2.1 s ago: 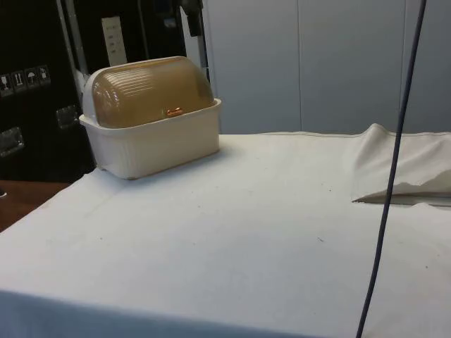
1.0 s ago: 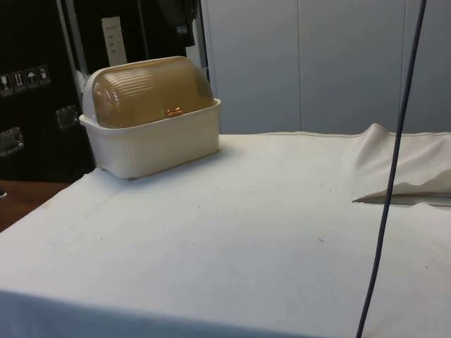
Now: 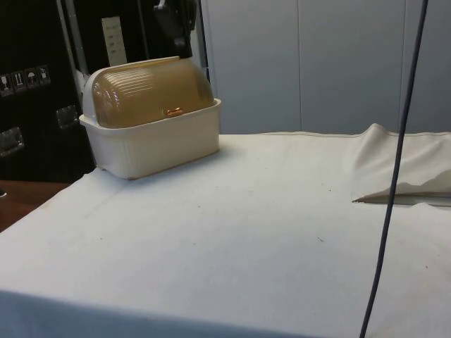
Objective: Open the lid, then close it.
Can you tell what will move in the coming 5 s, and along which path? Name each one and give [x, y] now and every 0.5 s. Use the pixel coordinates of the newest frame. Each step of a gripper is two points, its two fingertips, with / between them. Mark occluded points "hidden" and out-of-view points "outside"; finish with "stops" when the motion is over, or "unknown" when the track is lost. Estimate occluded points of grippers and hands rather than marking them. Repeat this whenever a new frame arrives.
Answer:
black robot gripper: [183, 58]/[188, 57] [179, 69]/[184, 68] [176, 80]/[181, 79] [178, 95]/[183, 95] [181, 108]/[186, 108] [184, 115]/[189, 116] [187, 123]/[192, 124] [186, 120]/[190, 120] [187, 118]/[191, 119] [183, 118]/[187, 119] [180, 118]/[184, 119]

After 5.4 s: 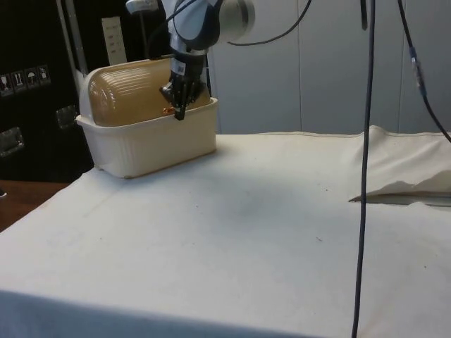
translucent amber box lid: [149, 91] [150, 92] [150, 92] [149, 91] [148, 88] [147, 85] stops
black robot gripper: [177, 118]/[181, 119] [174, 118]/[178, 119] [174, 117]/[179, 118] [175, 114]/[179, 115] [175, 110]/[179, 111] [170, 102]/[174, 103] [162, 93]/[166, 94] [158, 86]/[162, 86] [153, 78]/[157, 78] [148, 70]/[152, 71] [142, 63]/[146, 64]

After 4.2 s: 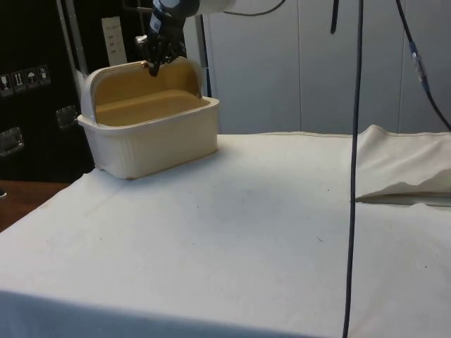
black robot gripper: [151, 75]/[155, 75] [145, 67]/[150, 68] [140, 61]/[145, 61] [142, 60]/[146, 61] [142, 63]/[147, 63] [142, 65]/[147, 65] [141, 65]/[145, 66] [140, 67]/[144, 68] [140, 70]/[144, 71] [144, 76]/[148, 76] [151, 82]/[156, 83]

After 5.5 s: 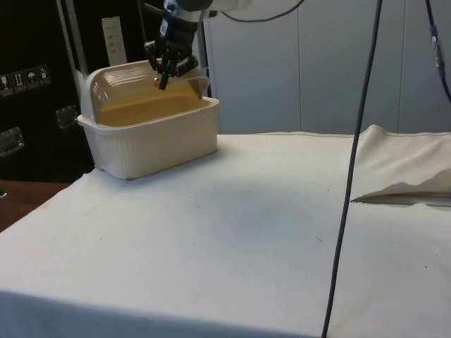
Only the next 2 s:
translucent amber box lid: [149, 82] [150, 89] [151, 92] stops
black robot gripper: [160, 89]/[164, 89] [158, 87]/[162, 88] [155, 77]/[159, 78] [148, 67]/[153, 68] [140, 61]/[144, 62]

